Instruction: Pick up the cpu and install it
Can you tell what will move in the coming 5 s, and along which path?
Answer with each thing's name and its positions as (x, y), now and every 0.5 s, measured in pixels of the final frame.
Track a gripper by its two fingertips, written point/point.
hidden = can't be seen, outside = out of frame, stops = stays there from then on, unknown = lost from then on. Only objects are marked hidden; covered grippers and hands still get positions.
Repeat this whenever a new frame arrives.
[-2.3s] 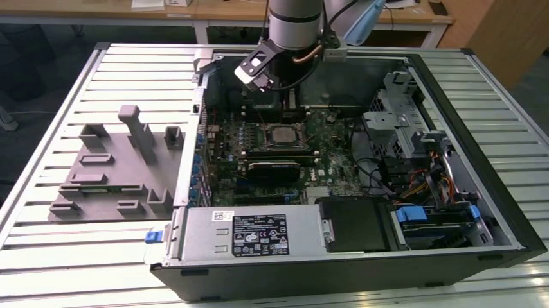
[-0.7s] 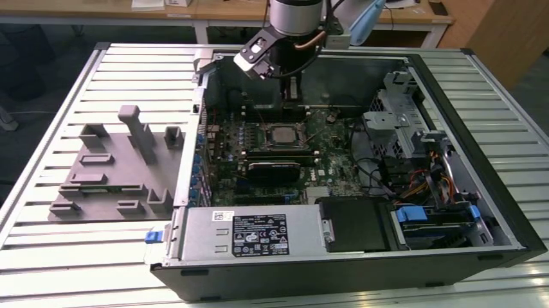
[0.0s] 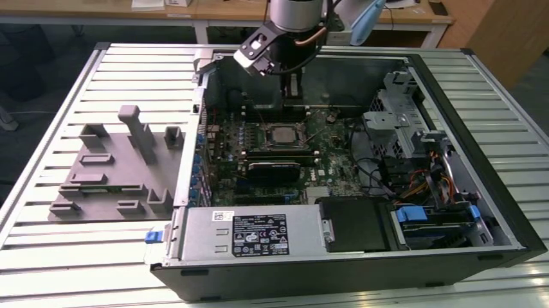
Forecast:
gripper: (287, 113)/(287, 112) (287, 112)/(287, 111) (287, 111)/(287, 111) (288, 111)/(288, 111) (290, 111)/(290, 111) (293, 111)/(293, 111) (296, 111)/(296, 111) (299, 111)/(299, 111) (303, 111)/(303, 111) (306, 111)/(306, 111) (309, 111)/(309, 111)

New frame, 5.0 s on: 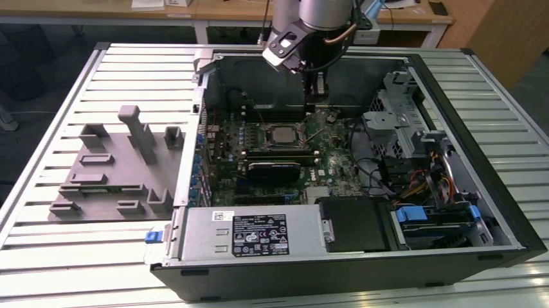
gripper: (309, 111)/(309, 111) (311, 111)/(311, 111) (314, 111)/(314, 111) (316, 111)/(316, 111) (318, 111)/(318, 111) (320, 111)/(320, 110) (323, 110)/(323, 110) (324, 110)/(324, 110) (326, 110)/(326, 110) stops

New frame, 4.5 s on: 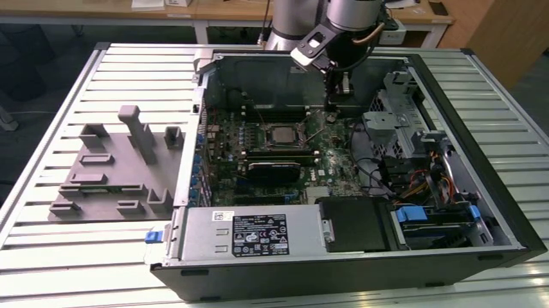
gripper: (329, 110)/(329, 110) (330, 111)/(330, 111) (331, 113)/(330, 113) (331, 114)/(331, 114) (331, 117)/(331, 117) (330, 120)/(330, 119) (330, 120)/(330, 120) (330, 120)/(329, 120) (325, 120)/(325, 120) (318, 120)/(318, 120) (311, 120)/(311, 120)

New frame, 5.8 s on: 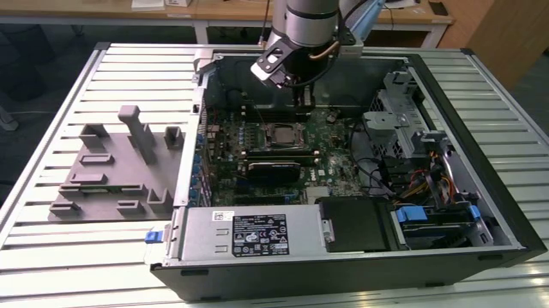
gripper: (299, 120)/(299, 120) (294, 120)/(294, 120) (292, 121)/(292, 121) (290, 122)/(290, 122) (289, 124)/(289, 124) (287, 127)/(287, 126) stops

